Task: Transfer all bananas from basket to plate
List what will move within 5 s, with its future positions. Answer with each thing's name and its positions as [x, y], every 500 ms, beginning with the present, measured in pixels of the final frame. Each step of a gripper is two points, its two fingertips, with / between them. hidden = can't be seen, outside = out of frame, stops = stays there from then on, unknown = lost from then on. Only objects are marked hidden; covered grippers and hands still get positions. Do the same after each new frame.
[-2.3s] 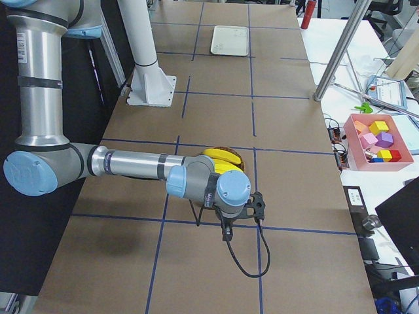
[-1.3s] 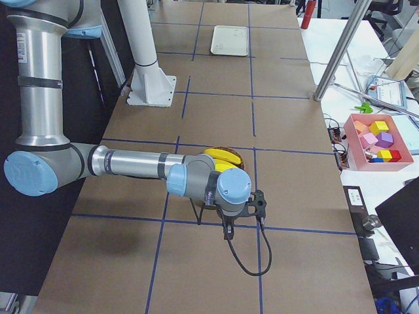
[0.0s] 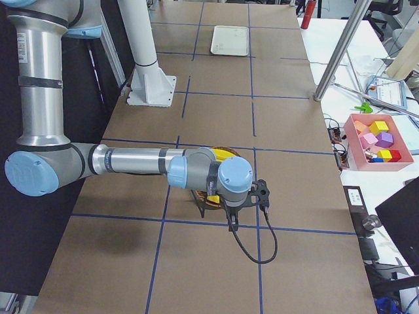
yellow banana: [223, 155] [223, 155] [223, 155] [223, 155] [223, 155] [223, 155] [224, 150] [225, 145] [226, 126] [227, 100] [228, 73]
robot's left gripper: outside outside outside outside outside outside outside outside outside [243, 12]/[245, 16] [244, 27]/[249, 27]
robot's right gripper: [229, 199]/[232, 224] [237, 182]/[242, 206] [229, 149]/[230, 171] [222, 133]/[220, 153] [216, 137]/[214, 154] [213, 142]/[212, 159] [213, 145]/[212, 158] [214, 145]/[214, 152] [220, 121]/[220, 128] [230, 87]/[229, 94] [222, 61]/[221, 68]

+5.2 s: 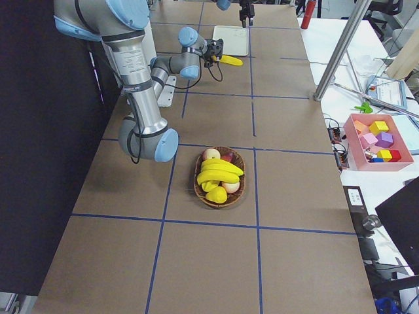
yellow banana: [228, 60] [226, 58] [225, 57] [225, 57] [226, 57] [230, 54] [236, 49] [240, 44] [237, 37] [235, 29] [233, 29]
robot's left gripper: [245, 29]/[251, 27] [241, 40]/[248, 36] [234, 54]/[241, 50] [226, 61]/[233, 58] [226, 63]/[229, 61] [227, 62]/[229, 61] [235, 60]/[238, 59] [244, 47]/[246, 47] [239, 31]/[240, 33] [237, 29]/[237, 31] [236, 28]/[238, 32]
robot's right gripper: [216, 55]/[215, 62] [212, 54]/[211, 60] [212, 52]/[211, 59] [212, 52]/[211, 58] [212, 52]/[212, 59] [212, 48]/[211, 59] [213, 46]/[211, 63] [220, 54]/[218, 70] [228, 67]/[227, 82] [233, 76]/[234, 91] [237, 84]/[238, 99]

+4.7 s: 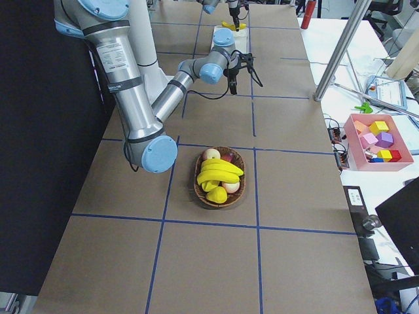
yellow banana: [218, 176] [218, 176] [218, 176] [218, 176] [218, 176] [218, 176] [218, 177] [219, 177] [219, 177] [219, 175] [226, 157]
robot's right gripper: [234, 79]/[235, 94] [238, 89]/[240, 104] [237, 114]/[241, 130] [222, 142]/[225, 160] [214, 158]/[215, 176] [209, 163]/[210, 181] [208, 167]/[209, 182] [207, 169]/[208, 183] [207, 171]/[208, 182] [207, 172]/[208, 179] [204, 163]/[205, 170]

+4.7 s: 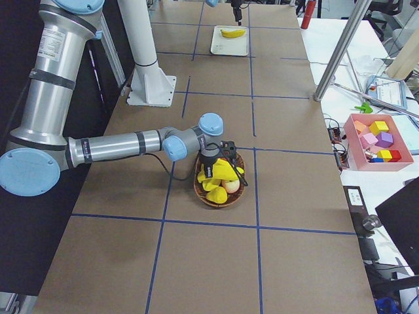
yellow banana: [219, 173] [229, 148] [239, 124] [238, 103] [232, 83] [227, 63] [225, 55] [225, 54] [225, 54] [226, 52] [230, 44]
robot's left gripper: [237, 22]/[240, 26] [237, 22]/[240, 26] [240, 23]/[243, 26] [245, 30]/[251, 30] [238, 42]/[242, 39] [235, 49]/[239, 44] [227, 55]/[230, 49] [224, 58]/[227, 53] [224, 58]/[226, 56] [227, 58]/[228, 56] [240, 51]/[241, 50]
robot's right gripper: [207, 170]/[208, 177] [203, 158]/[204, 166] [223, 126]/[224, 134] [230, 81]/[230, 87] [219, 60]/[220, 66] [212, 54]/[213, 60] [211, 53]/[212, 60] [211, 53]/[212, 59] [211, 52]/[212, 59] [210, 44]/[212, 60] [214, 48]/[216, 65]

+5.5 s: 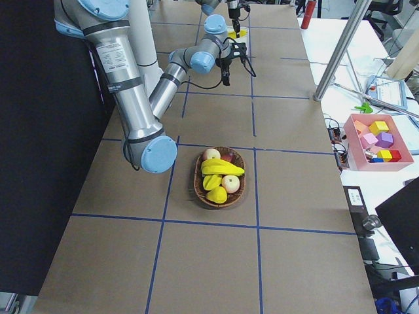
yellow banana: [223, 169] [223, 169] [223, 169] [223, 169] [223, 169] [223, 169] [223, 169] [224, 169] [225, 168] [226, 167] [233, 149]
robot's left gripper: [237, 37]/[238, 39] [233, 29]/[234, 32] [233, 26]/[236, 31] stops
robot's right gripper: [227, 69]/[228, 84] [230, 84]/[232, 99] [232, 89]/[234, 104] [226, 113]/[229, 128] [215, 138]/[216, 155] [214, 153]/[211, 171] [219, 157]/[215, 176] [215, 159]/[211, 178] [213, 165]/[211, 175] [214, 165]/[213, 171] [215, 158]/[214, 166]

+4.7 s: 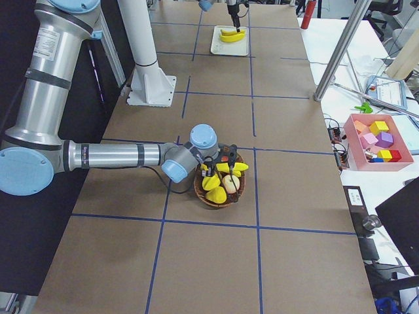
yellow banana: [227, 167] [236, 139] [245, 111] [246, 87] [237, 68] [234, 63] [233, 63] [234, 62] [234, 62] [238, 54] [243, 44]
robot's left gripper: [236, 27]/[238, 33] [236, 28]/[239, 33] [239, 31]/[243, 35] [240, 41]/[246, 41] [234, 50]/[240, 47] [235, 58]/[241, 55] [234, 64]/[240, 61] [235, 66]/[237, 65] [236, 66]/[238, 65] [244, 58]/[246, 58] [245, 45]/[246, 47]
robot's right gripper: [215, 163]/[214, 170] [214, 153]/[214, 161] [233, 119]/[233, 126] [232, 81]/[232, 87] [223, 65]/[223, 71] [220, 63]/[221, 69] [220, 63]/[221, 69] [220, 63]/[221, 69] [220, 59]/[222, 72] [225, 55]/[226, 72] [236, 65]/[237, 83]

